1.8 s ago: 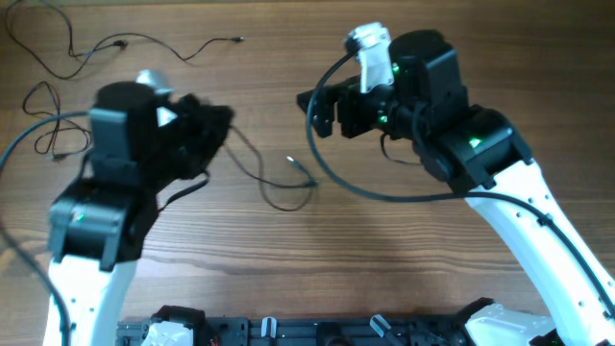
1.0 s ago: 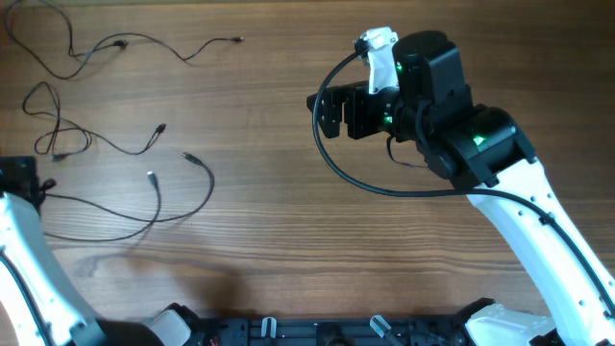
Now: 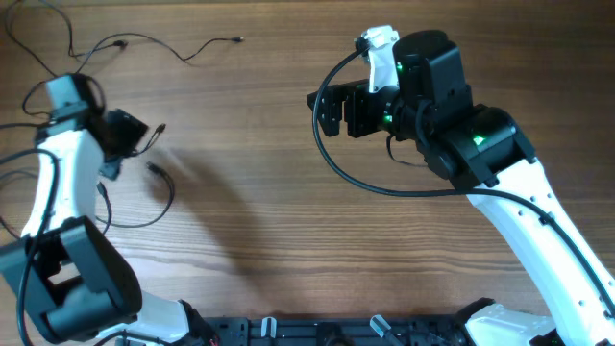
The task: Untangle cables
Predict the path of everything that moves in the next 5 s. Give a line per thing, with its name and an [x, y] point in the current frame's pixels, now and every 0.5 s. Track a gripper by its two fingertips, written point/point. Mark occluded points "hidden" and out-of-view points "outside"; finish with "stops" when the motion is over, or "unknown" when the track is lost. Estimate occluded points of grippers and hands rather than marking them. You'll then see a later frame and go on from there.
robot's left gripper: [117, 163]/[137, 134] [159, 183]/[175, 168] [171, 195]/[171, 194] [130, 219]/[159, 186] [49, 195]/[64, 157] [45, 213]/[56, 185] [41, 210]/[52, 188] [15, 181]/[15, 181] outside [45, 109]/[61, 67] [169, 145]/[208, 121]
robot's right gripper: [310, 100]/[357, 88] [310, 99]/[357, 88] [310, 99]/[357, 89] [310, 100]/[357, 89] [311, 104]/[358, 94] [311, 104]/[358, 93] [311, 104]/[358, 93] [311, 104]/[359, 95] [313, 107]/[360, 98] [307, 94]/[354, 90] [317, 81]/[365, 80]

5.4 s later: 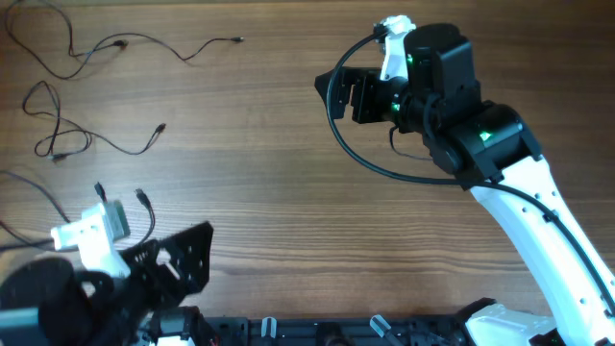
robot's left gripper: [159, 235]/[207, 219] [160, 307]/[212, 304] stops
robot's right gripper: [318, 83]/[365, 82] [320, 84]/[367, 83] [364, 129]/[415, 127] [426, 195]/[484, 192] [444, 173]/[502, 175] [452, 186]/[505, 185] [441, 175]/[491, 171] [433, 179]/[483, 174] [435, 180]/[489, 172] [440, 178]/[494, 173] [440, 178]/[494, 173]

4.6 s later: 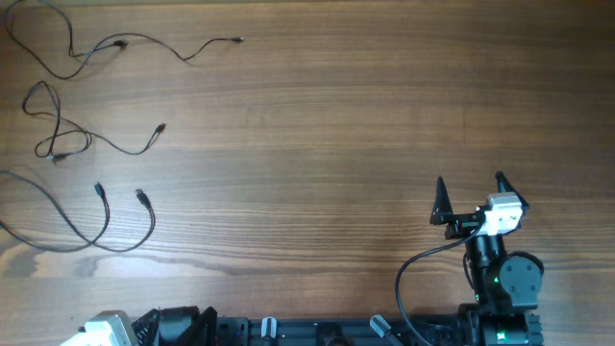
robot's left gripper: [159, 307]/[211, 304] [159, 307]/[211, 304] [159, 307]/[211, 304] [159, 307]/[211, 304] [154, 296]/[207, 296] [126, 271]/[182, 274] [102, 254]/[163, 252] [117, 219]/[175, 209] [136, 184]/[188, 175] [148, 177]/[198, 172] [160, 187]/[207, 181]

